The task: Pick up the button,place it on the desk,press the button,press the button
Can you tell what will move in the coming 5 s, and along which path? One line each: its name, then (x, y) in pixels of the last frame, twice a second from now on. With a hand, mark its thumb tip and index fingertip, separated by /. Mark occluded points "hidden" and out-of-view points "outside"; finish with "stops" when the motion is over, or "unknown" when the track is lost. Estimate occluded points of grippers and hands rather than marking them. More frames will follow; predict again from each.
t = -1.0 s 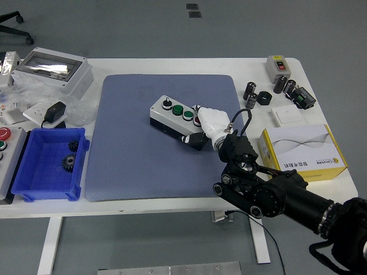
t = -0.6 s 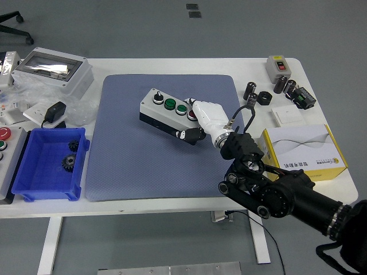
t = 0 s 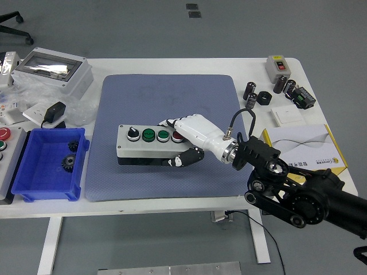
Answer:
grey push-button control box: (155, 146) (163, 150) (164, 154) (166, 151) (167, 151) (171, 148) (173, 148) stops
white and black robot hand: (164, 163)/(159, 124) (171, 166)/(167, 131) (173, 170)/(168, 135) (174, 167)/(169, 132) (182, 164)/(169, 127) (185, 162)/(174, 125) (188, 162)/(177, 125) (189, 161)/(178, 125) (190, 159)/(180, 125) (193, 159)/(182, 125) (196, 162)/(186, 127)

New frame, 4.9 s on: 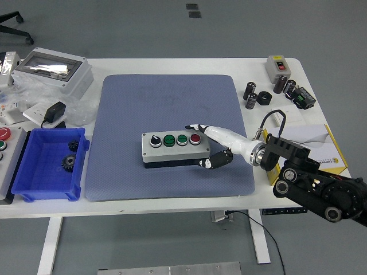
white and black robot hand: (196, 162)/(186, 127) (196, 164)/(186, 128) (198, 156)/(191, 122) (232, 123)/(225, 90) (216, 146)/(203, 123) (211, 155)/(195, 136) (209, 148)/(194, 129) (221, 115)/(211, 92) (240, 106)/(244, 81) (270, 106)/(263, 89) (280, 102)/(265, 88)

